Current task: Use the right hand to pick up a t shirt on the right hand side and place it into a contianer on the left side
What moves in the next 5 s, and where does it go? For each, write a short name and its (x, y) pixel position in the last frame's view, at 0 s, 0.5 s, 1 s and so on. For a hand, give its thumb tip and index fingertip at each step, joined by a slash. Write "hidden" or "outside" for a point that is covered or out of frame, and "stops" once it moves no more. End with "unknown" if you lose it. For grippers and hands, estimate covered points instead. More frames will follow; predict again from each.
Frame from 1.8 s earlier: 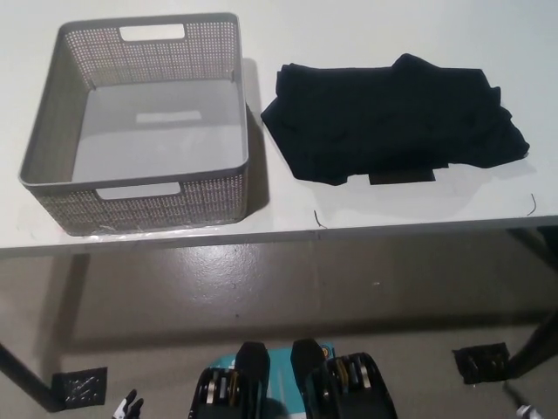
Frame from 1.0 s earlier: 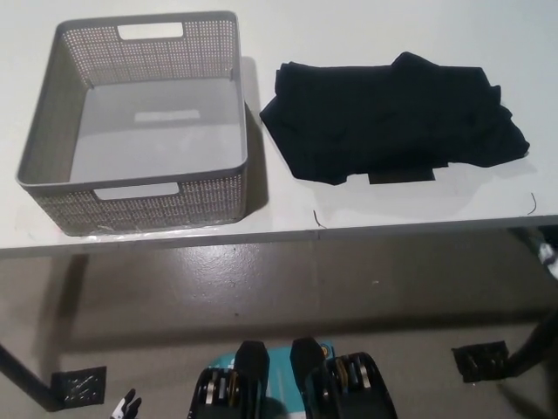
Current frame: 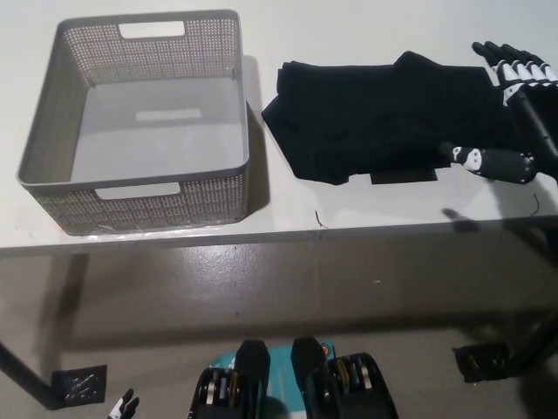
black t-shirt: (392, 119) (392, 119) (392, 119) (392, 119) (392, 119) (392, 119) (392, 120) (388, 125) (385, 126) (379, 105) (354, 72)
right robot hand: (441, 148)/(473, 45) (421, 142)/(451, 46) (402, 140)/(430, 53) (389, 157)/(419, 77) (381, 172)/(411, 91) (377, 178)/(403, 101) (387, 172)/(402, 118) (397, 153)/(399, 133) (400, 112)/(405, 98) (411, 56)/(420, 40) (388, 16)/(400, 8)
left robot hand: (144, 417)/(132, 389) (144, 417)/(132, 388) (145, 417)/(133, 387) (146, 417)/(134, 386) (151, 417)/(138, 381) (159, 417)/(146, 376) (167, 417)/(155, 374) (172, 417)/(161, 371) (175, 417)/(164, 373) (178, 417)/(167, 376) (184, 417)/(175, 381)

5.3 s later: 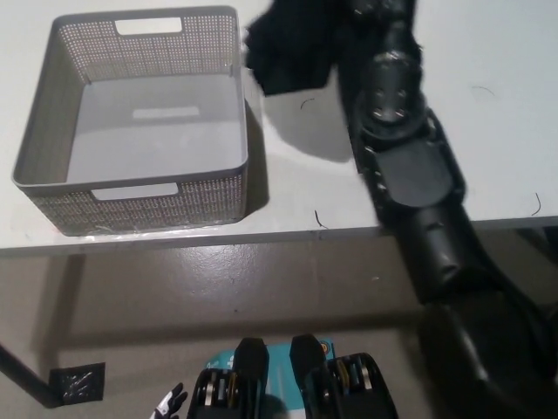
black t-shirt: (331, 51) (248, 39) (209, 91) (185, 120) (192, 127) stops
right robot hand: (363, 0)/(377, 0) outside (212, 31)/(219, 14) (135, 73)/(156, 32) (130, 70)/(147, 24) (220, 89)/(239, 21) (351, 240)/(368, 158) (445, 411)/(459, 351) (484, 417)/(499, 401) outside outside
left robot hand: (190, 417)/(181, 384) (207, 417)/(200, 380) (234, 417)/(225, 377) (239, 417)/(231, 384) (233, 417)/(224, 392) (228, 417)/(219, 392) (219, 417)/(210, 392) (196, 417)/(186, 397) (169, 417)/(159, 402) (146, 417)/(137, 408) outside

